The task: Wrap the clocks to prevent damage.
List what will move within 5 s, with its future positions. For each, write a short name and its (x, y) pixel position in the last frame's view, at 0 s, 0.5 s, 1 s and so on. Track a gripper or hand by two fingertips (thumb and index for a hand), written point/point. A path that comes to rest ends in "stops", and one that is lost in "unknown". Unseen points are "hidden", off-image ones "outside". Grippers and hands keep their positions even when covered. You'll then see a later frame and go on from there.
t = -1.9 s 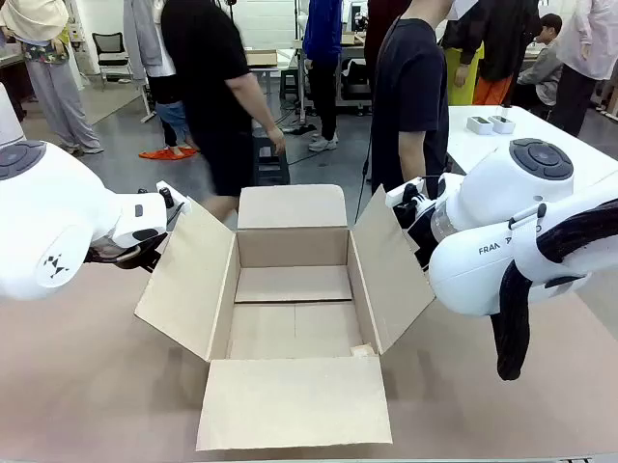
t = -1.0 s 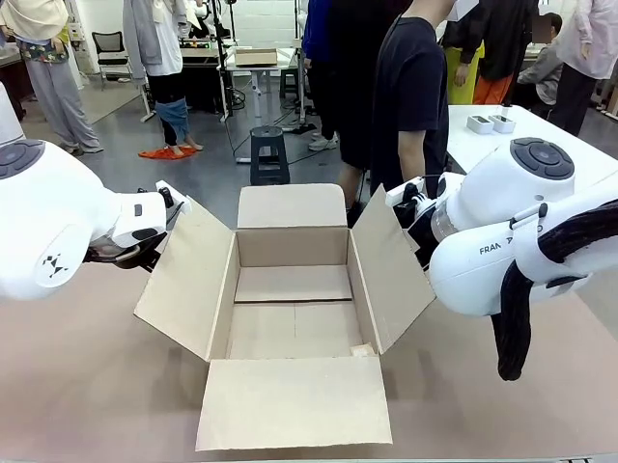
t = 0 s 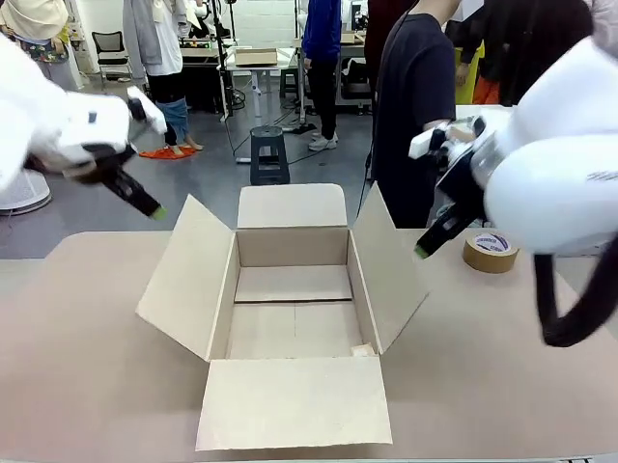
bubble wrap: hidden hidden hidden (514, 151) (525, 165) (535, 167) (542, 168) stops
hand on the left: (469, 133)/(476, 139) outside outside (542, 124)/(545, 132) (575, 150)/(577, 161) (599, 160)/(602, 171) (613, 167)/(616, 177) (607, 168)/(613, 178) (583, 164)/(591, 175) (524, 175)/(530, 186) (520, 152)/(523, 162)
hand on the right: outside outside outside outside outside outside (533, 129)/(543, 130) outside (509, 138)/(516, 135) outside (464, 126)/(470, 122)
robot's left gripper: (161, 218)/(132, 191) (142, 170)/(114, 137) (141, 172)/(114, 140) (139, 148)/(120, 124) (96, 105)/(93, 91) (56, 120)/(61, 96) (64, 120)/(67, 106) (60, 114)/(60, 111) (55, 118)/(55, 117) (49, 121)/(49, 121) (58, 122)/(58, 122)
robot's right gripper: (451, 228)/(418, 253) (484, 169)/(440, 205) (485, 168)/(440, 203) (480, 125)/(447, 154) (541, 101)/(525, 123) (571, 120)/(560, 136) (565, 125)/(556, 135) (559, 133)/(550, 144) (554, 141)/(554, 141) (556, 139)/(556, 139) (522, 138)/(522, 138)

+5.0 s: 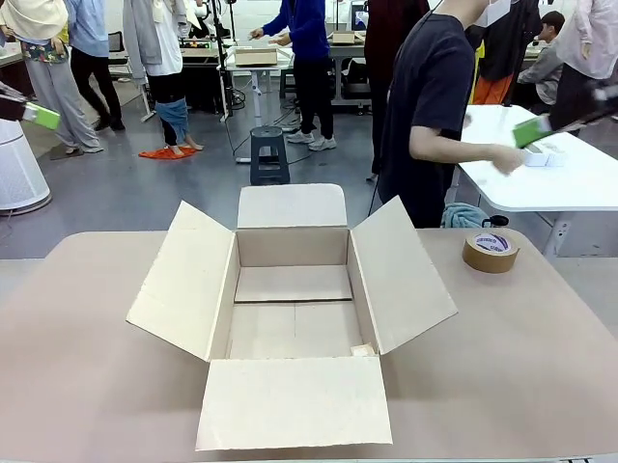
bubble wrap: (541, 166) (541, 166) (541, 166) hidden hidden hidden (552, 137) (548, 147) (542, 154) (525, 154) (508, 156)
hand on the left: (520, 152)/(523, 162) (581, 161)/(590, 170) (569, 162)/(576, 175) outside outside outside (550, 115)/(558, 119) (547, 128)/(555, 136) (559, 141)/(574, 144) (530, 150)/(544, 154) (515, 152)/(525, 156)
hand on the right: (464, 126)/(470, 122) (509, 135)/(523, 135) (526, 143)/(541, 141) outside outside outside outside outside (526, 141)/(536, 134) (504, 140)/(515, 136) outside
robot's left gripper: (58, 122)/(58, 122) (122, 167)/(122, 167) (151, 194)/(151, 193) (150, 206)/(150, 206) (170, 248)/(169, 248) (188, 249)/(188, 249) (186, 258)/(186, 258) (176, 269)/(176, 269) (172, 291)/(172, 291) (179, 298)/(179, 298) (180, 296)/(180, 296)
robot's right gripper: (522, 138)/(522, 138) (396, 160)/(396, 160) (395, 182)/(395, 182) (394, 198)/(394, 198) (396, 242)/(396, 242) (401, 245)/(400, 245) (402, 268)/(402, 268) (412, 293)/(412, 293) (402, 288)/(402, 288) (404, 302)/(403, 301) (404, 301)/(404, 301)

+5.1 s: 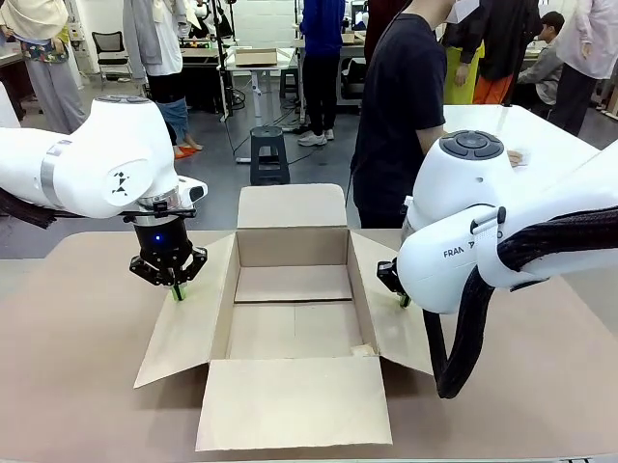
bubble wrap: (504, 156) (502, 156) hidden hidden hidden (366, 150) (328, 159) (297, 265) (293, 297) stops
hand on the left: (514, 152)/(522, 156) (513, 152)/(521, 155) outside outside outside (345, 129)/(338, 143) (304, 132)/(296, 149) (278, 239)/(260, 264) (251, 214)/(253, 239) (237, 227)/(233, 238) (241, 228)/(238, 240)
hand on the right: outside outside outside outside outside (384, 134)/(395, 146) (344, 138)/(362, 151) (308, 230)/(334, 250) (325, 195)/(339, 209) (350, 225)/(354, 237) (354, 227)/(360, 239)
robot's left gripper: (180, 296)/(180, 297) (180, 297)/(180, 297) (180, 297)/(180, 297) (180, 297)/(180, 297) (180, 297)/(180, 297) (180, 297)/(180, 297) (180, 297)/(180, 297) (180, 297)/(180, 297) (180, 297)/(180, 297) (180, 297)/(180, 297) (160, 251)/(160, 251)
robot's right gripper: (404, 301)/(404, 301) (404, 301)/(404, 301) (404, 301)/(404, 301) (404, 301)/(404, 301) (404, 301)/(404, 301) (404, 301)/(404, 301) (404, 301)/(404, 301) (404, 301)/(404, 301) (404, 301)/(404, 301) (404, 301)/(404, 301) (402, 281)/(402, 281)

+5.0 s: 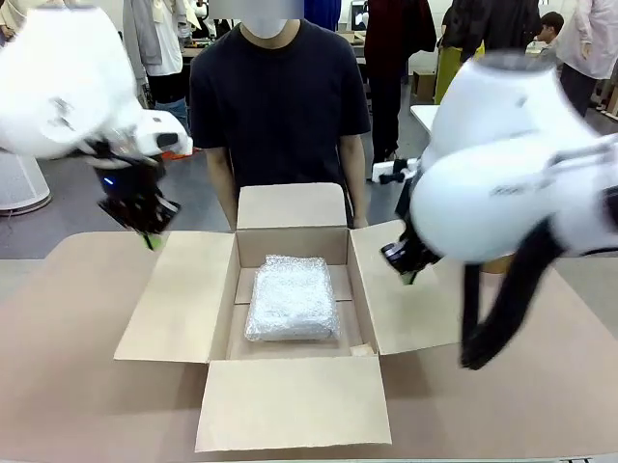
cardboard box: (292, 317) (292, 317) (292, 317) (292, 320) (292, 331) (292, 328) (292, 315) stops
hand on the left: (241, 228)/(238, 240) (244, 228)/(241, 240) outside (193, 207)/(185, 212) (217, 226)/(207, 243) (219, 336)/(200, 384) (239, 291)/(238, 332) (241, 262)/(239, 301) (258, 218)/(252, 236) (258, 235)/(252, 246) outside
hand on the right: (354, 227)/(360, 239) (352, 229)/(357, 240) (354, 218)/(358, 230) (331, 205)/(336, 217) (303, 227)/(316, 235) (301, 225)/(311, 236) (294, 215)/(313, 237) (303, 260)/(338, 289) (311, 267)/(345, 299) stops
robot's left gripper: (160, 251)/(160, 251) (80, 222)/(80, 222) (78, 218)/(77, 218) (62, 221)/(62, 220) (57, 219)/(57, 219) (56, 220)/(56, 220) (56, 220)/(56, 220) (56, 220)/(56, 220) (56, 220)/(56, 220) (58, 219)/(59, 219) (99, 251)/(99, 250)
robot's right gripper: (402, 281)/(402, 281) (513, 249)/(512, 249) (513, 248)/(512, 248) (527, 256)/(527, 256) (536, 264)/(536, 264) stops

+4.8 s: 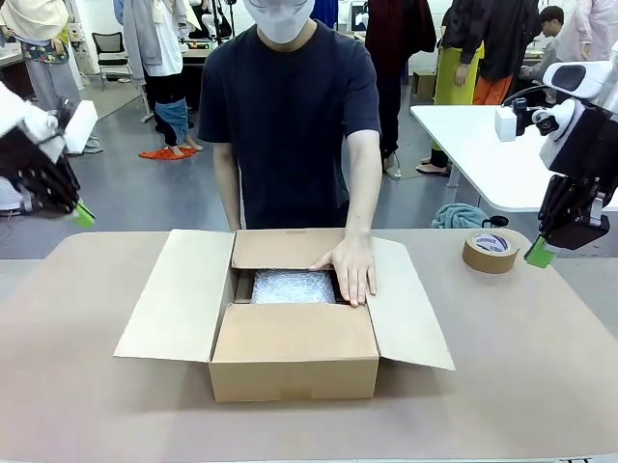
cardboard box: (292, 313) (292, 313) (292, 313) (292, 313) (292, 313) (292, 313) (292, 313) (294, 308) (304, 308) (315, 309) (317, 314)
robot's left gripper: (88, 221)/(88, 221) (100, 283)/(100, 283) (98, 281)/(99, 281) (106, 290)/(106, 290) (142, 303)/(142, 302) (162, 287)/(162, 287) (172, 281)/(172, 281) (184, 257)/(184, 257) (194, 244)/(194, 243) (228, 250)/(228, 249) (255, 267)/(255, 267)

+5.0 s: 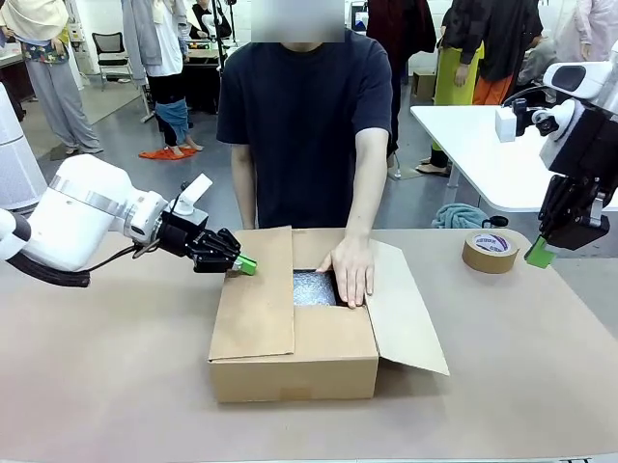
hand on the right: (317, 271)/(344, 300) (316, 192)/(319, 210) (337, 213)/(341, 227) (355, 230)/(360, 241) outside outside outside outside outside outside outside
robot's right gripper: (537, 262)/(537, 263) (537, 262)/(537, 263) (537, 262)/(537, 263) (537, 262)/(537, 263) (536, 261)/(537, 261) (534, 257)/(534, 258) (534, 257)/(534, 258) (535, 255)/(536, 255) (541, 252)/(541, 253) (513, 248)/(513, 248) (477, 244)/(477, 244)

